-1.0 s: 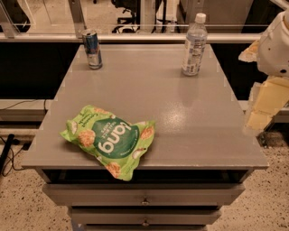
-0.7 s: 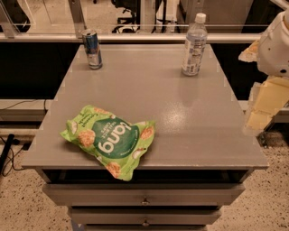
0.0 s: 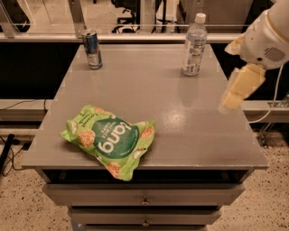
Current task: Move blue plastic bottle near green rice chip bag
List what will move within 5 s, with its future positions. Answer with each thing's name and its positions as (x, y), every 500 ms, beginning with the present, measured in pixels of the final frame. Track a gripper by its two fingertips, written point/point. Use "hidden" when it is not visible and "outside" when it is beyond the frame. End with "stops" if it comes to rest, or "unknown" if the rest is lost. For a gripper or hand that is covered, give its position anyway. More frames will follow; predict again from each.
clear plastic water bottle: (195, 46) (195, 46) (195, 46) (195, 46) (195, 46) (195, 43) (197, 34) (196, 30) (189, 37) (170, 52) (157, 63)
robot gripper with yellow fingers: (223, 111)/(226, 50) (204, 90)/(209, 45) (185, 69)/(192, 40) (182, 62)/(190, 39) (180, 54)/(188, 38) (179, 44)/(187, 33) (184, 31)/(190, 23) (185, 24)/(189, 18) (177, 32)/(182, 24) (158, 49)/(163, 40) (145, 61)/(151, 51)

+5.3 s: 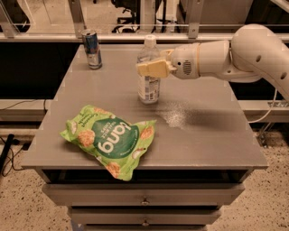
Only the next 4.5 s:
clear plastic water bottle: (149, 71) (146, 68) (135, 61) (133, 65) (133, 71) (134, 77) (133, 82) (133, 86) (133, 88) (133, 89)
robot gripper with yellow fingers: (137, 69)/(143, 58) (133, 66)/(140, 55) (122, 60)/(129, 48) (119, 64)/(127, 51) (119, 70)/(127, 56) (120, 76)/(128, 62) (120, 81)/(127, 67) (119, 86)/(127, 71) (125, 92)/(133, 70) (130, 97)/(139, 68)

